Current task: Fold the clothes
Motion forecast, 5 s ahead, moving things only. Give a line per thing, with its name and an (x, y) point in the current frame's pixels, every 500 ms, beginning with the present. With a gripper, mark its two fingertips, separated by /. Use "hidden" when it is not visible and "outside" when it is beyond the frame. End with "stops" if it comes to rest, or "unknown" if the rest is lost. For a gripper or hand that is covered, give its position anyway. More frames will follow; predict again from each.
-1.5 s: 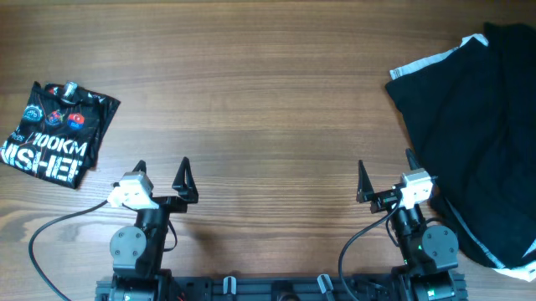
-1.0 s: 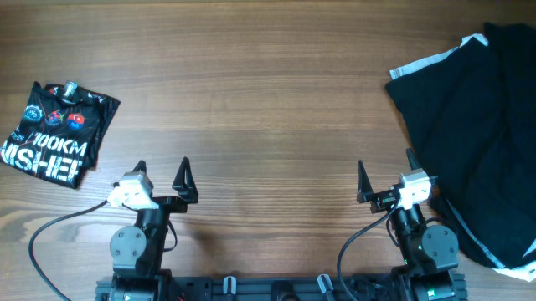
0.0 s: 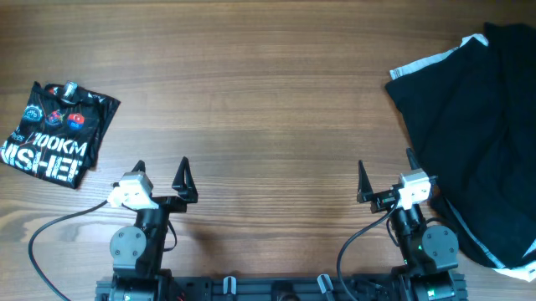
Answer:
black shorts: (479, 149) (479, 149) (479, 149) (479, 149) (434, 139) (390, 129) (345, 120) (345, 120) (237, 128) (209, 130) (241, 130)
robot's left gripper: (143, 161)/(184, 158) (140, 154)/(182, 149) (145, 131)/(187, 123) (155, 120)/(194, 111) (154, 113)/(193, 104) (154, 111)/(194, 103) (184, 116)/(219, 113) (289, 180)/(307, 173) (152, 116)/(153, 116) (134, 131)/(137, 128) (141, 114)/(141, 114)
robot's right gripper: (360, 161)/(405, 150) (364, 152)/(410, 143) (392, 105)/(431, 110) (397, 109)/(423, 111) (421, 91)/(422, 91) (241, 93)/(241, 93) (327, 76)/(368, 76) (367, 80)/(412, 84) (368, 89)/(408, 95) (298, 77)/(321, 87) (393, 99)/(393, 99)

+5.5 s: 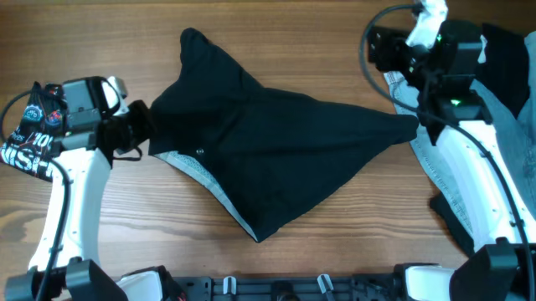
black shorts: (264, 142) (284, 144) (292, 145) (253, 141) (243, 138) (235, 138) (233, 138) (232, 139) (232, 139) (230, 122) (233, 84)
robot's left gripper: (155, 120)/(155, 119) (215, 181)/(215, 181) (185, 84)/(185, 83) (154, 141)/(183, 117) (200, 196)/(200, 196) (127, 173)/(156, 142) (155, 224)/(188, 194) (178, 214)/(181, 210) (167, 224)/(184, 204) (173, 211)/(173, 211) (123, 88)/(123, 88)
robot's right gripper: (365, 28)/(388, 31) (246, 95)/(267, 90) (324, 126)/(346, 132) (315, 115)/(343, 119) (351, 128)/(380, 139) (344, 138)/(373, 148) (338, 176)/(366, 192) (328, 191)/(349, 215) (326, 190)/(346, 214) (333, 185)/(334, 186) (365, 89)/(366, 89)

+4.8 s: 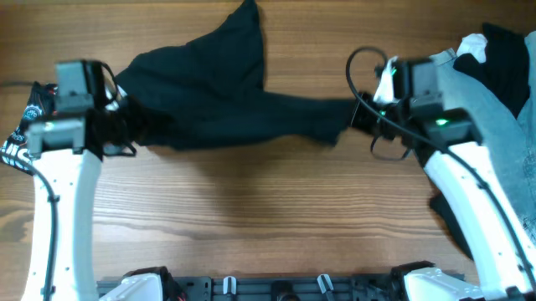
black shorts: (226, 97) (243, 65) (261, 32) (275, 15) (277, 55) (278, 95) (279, 110) (280, 125) (281, 136) stops
robot's left gripper: (144, 130)/(144, 129) (115, 59)/(115, 59) outside (187, 12)/(187, 12) (209, 123)/(210, 123) (195, 147)/(195, 147) (154, 181)/(183, 164) (158, 98)/(187, 83) (183, 76)/(201, 70) (194, 72)/(197, 71) (179, 74)/(179, 74)
robot's right gripper: (345, 117)/(345, 117) (432, 53)/(434, 53) outside (415, 11)/(416, 11) (398, 125)/(399, 126) (380, 143)/(381, 144) (385, 175)/(400, 183) (373, 139)/(393, 148) (372, 140)/(393, 150) (372, 140)/(393, 149) (358, 78)/(373, 85)

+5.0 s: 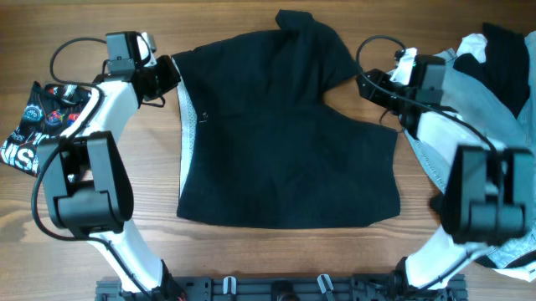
black shorts: (281, 136) (288, 134) (291, 133) (285, 134) (285, 134) (285, 134) (283, 135) (281, 137) (279, 139) (278, 132) (278, 121)
robot's left gripper: (179, 74)/(179, 74) (188, 82)/(200, 76) (200, 91)/(211, 86) (148, 107)/(178, 89) (161, 185)/(191, 160) (194, 208)/(201, 201) (195, 244)/(211, 224) (197, 214)/(203, 206) (188, 217)/(188, 217) (187, 219)/(187, 219) (172, 190)/(172, 190)
robot's right gripper: (358, 78)/(373, 85) (341, 71)/(346, 75) (394, 126)/(397, 130) (402, 85)/(434, 109) (375, 176)/(402, 210) (357, 207)/(378, 244) (358, 203)/(377, 240) (358, 202)/(378, 238) (360, 210)/(376, 243) (365, 231)/(365, 232) (399, 173)/(400, 174)

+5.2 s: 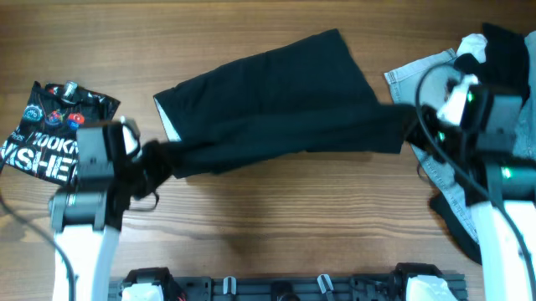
black shorts: (281, 110) (268, 103) (261, 101) (270, 106) (282, 112) (279, 121) (273, 129) (272, 135) (291, 139) (294, 142) (295, 144)
robot's left gripper: (172, 165)/(172, 165) (154, 98)/(156, 97) (144, 109)/(157, 91) (164, 136)/(185, 116) (183, 126)/(203, 114) (177, 125)/(177, 125) (201, 101)/(202, 101) (212, 117)/(212, 117) (280, 115)/(282, 115) (236, 61)/(253, 55) (242, 109)/(256, 107)
robot's right gripper: (402, 119)/(403, 119) (346, 58)/(348, 59) (355, 81)/(367, 88) (384, 135)/(392, 139) (359, 103)/(377, 109) (278, 136)/(286, 136) (227, 166)/(235, 166) (332, 145)/(344, 147) (330, 155)/(342, 156) (351, 95)/(365, 97) (312, 177)/(326, 178)

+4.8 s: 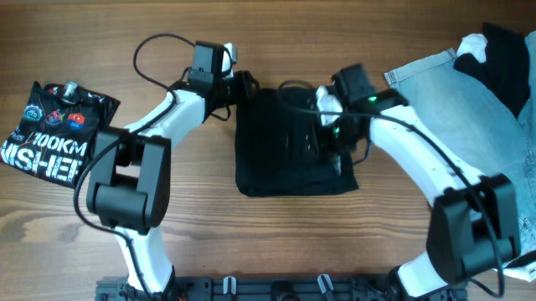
black shorts: (294, 142) (296, 146) (296, 147) (275, 131) (223, 116) (147, 116) (70, 116) stops
robot's left gripper: (243, 89)/(259, 85) (236, 160)/(243, 158) (238, 98)/(270, 102) (275, 122)/(276, 122) (136, 62)/(136, 62) (9, 105)/(41, 80) (114, 78)/(149, 62) (136, 117)/(179, 107) (130, 156)/(176, 149) stops
robot's right gripper: (301, 154)/(313, 153) (339, 130)/(355, 132) (337, 128)/(355, 129) (335, 130)/(354, 130) (340, 116)/(361, 116) (341, 119)/(362, 120) (324, 103)/(356, 104) (374, 108)/(421, 111) (375, 157)/(419, 161) (377, 161)/(421, 164) (367, 159)/(412, 150)

